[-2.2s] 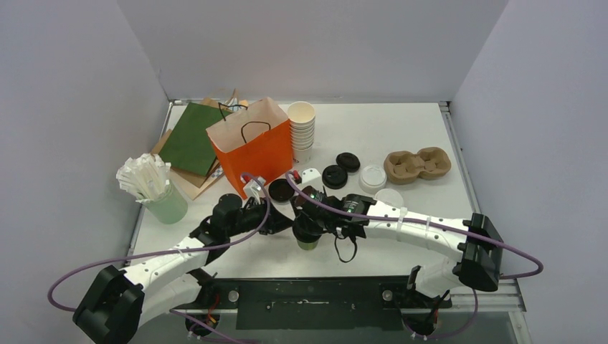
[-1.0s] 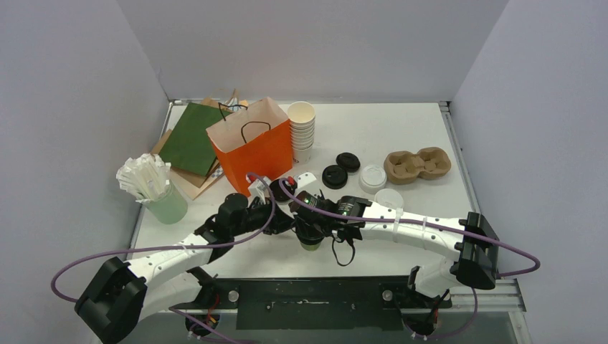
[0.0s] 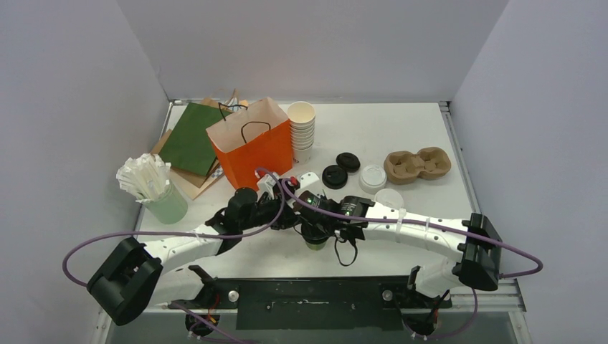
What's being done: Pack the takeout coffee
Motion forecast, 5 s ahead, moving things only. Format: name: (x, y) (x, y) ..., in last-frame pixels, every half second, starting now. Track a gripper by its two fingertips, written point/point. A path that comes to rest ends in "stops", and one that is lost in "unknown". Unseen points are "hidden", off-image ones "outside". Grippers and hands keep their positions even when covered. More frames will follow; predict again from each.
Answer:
left gripper: (301, 221)/(299, 217) (304, 219)/(302, 215) (307, 216)/(305, 213) (309, 212)/(308, 209) (307, 218)/(305, 215) stops
right gripper: (313, 233)/(313, 224) (313, 229)/(313, 221) (323, 226)/(321, 218) (340, 224)/(336, 216) (340, 229)/(334, 222) stops

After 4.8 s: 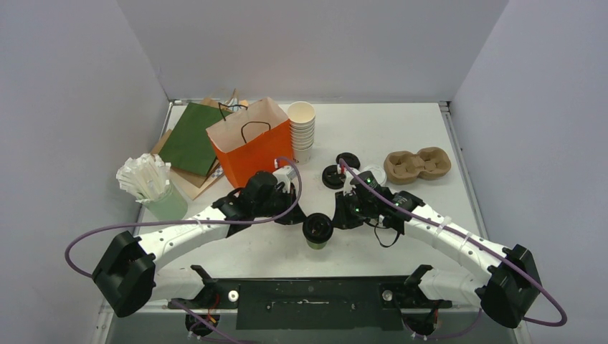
right gripper: (337, 229)/(332, 223) (337, 229)/(332, 223) (336, 229)/(331, 223) (337, 228)/(332, 222) (337, 226)/(332, 221) (334, 231)/(329, 221) (324, 243)/(323, 222) (315, 254)/(318, 224) (320, 249)/(322, 221) (336, 242)/(332, 209) (346, 230)/(344, 199)

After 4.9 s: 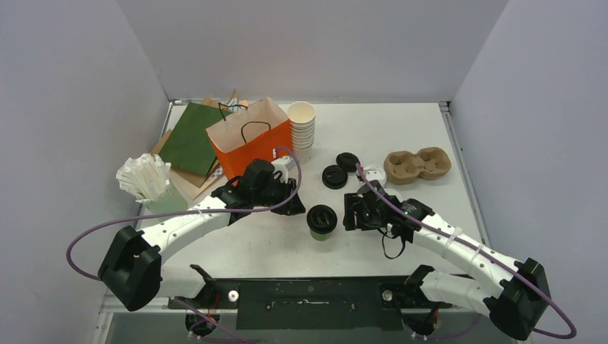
right gripper: (346, 230)/(345, 196) (346, 230)/(339, 222) (336, 236)/(331, 230) (336, 235)/(330, 229) (337, 231)/(332, 225) (345, 220)/(339, 215) (349, 213)/(343, 208) (344, 212)/(338, 207) stops

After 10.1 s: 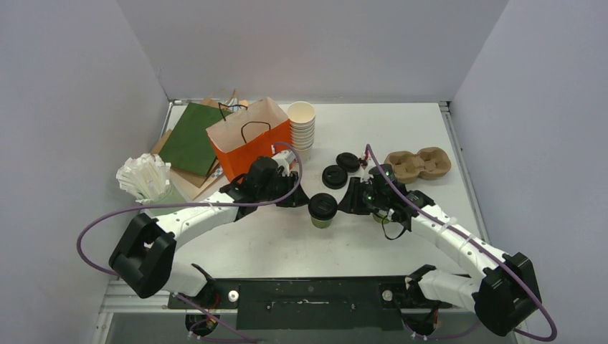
left gripper: (310, 203)/(309, 199) (306, 201)/(305, 197) (298, 209)/(296, 206) (297, 206)/(296, 202) (302, 205)/(300, 202) (309, 211)/(307, 208) (308, 212)/(306, 209) (308, 212)/(306, 209) (308, 207)/(307, 204) (306, 203)/(305, 201) (311, 207)/(310, 204)
right gripper: (342, 212)/(337, 207) (336, 207)/(328, 195) (320, 222)/(302, 199) (320, 212)/(300, 193) (321, 214)/(302, 194) (319, 213)/(301, 194) (318, 215)/(300, 195) (318, 216)/(299, 195) (319, 211)/(301, 190) (319, 210)/(301, 188) (339, 193)/(334, 183)

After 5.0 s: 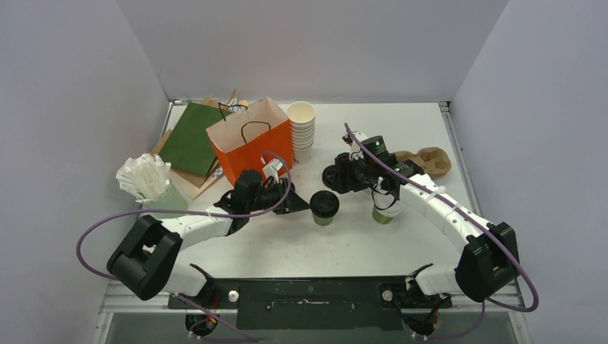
green coffee cup with black lid: (324, 208) (325, 208) (327, 208) (330, 207) (331, 207) (331, 207) (333, 208) (335, 208) stops
left gripper: (311, 207)/(310, 204) (312, 206)/(310, 203) (315, 201)/(313, 198) (318, 195)/(317, 191) (314, 205)/(313, 202) (317, 213)/(317, 210) (320, 211)/(319, 209) (322, 207)/(321, 204) (324, 203)/(323, 200) (325, 203)/(324, 200) (330, 196)/(328, 192)
right gripper: (339, 193)/(334, 183) (334, 200)/(329, 191) (338, 202)/(331, 194) (343, 203)/(336, 195) (342, 196)/(336, 188) (341, 195)/(336, 188) (346, 196)/(340, 190) (352, 198)/(345, 192) (358, 199)/(351, 194) (360, 203)/(354, 198) (362, 205)/(355, 199)

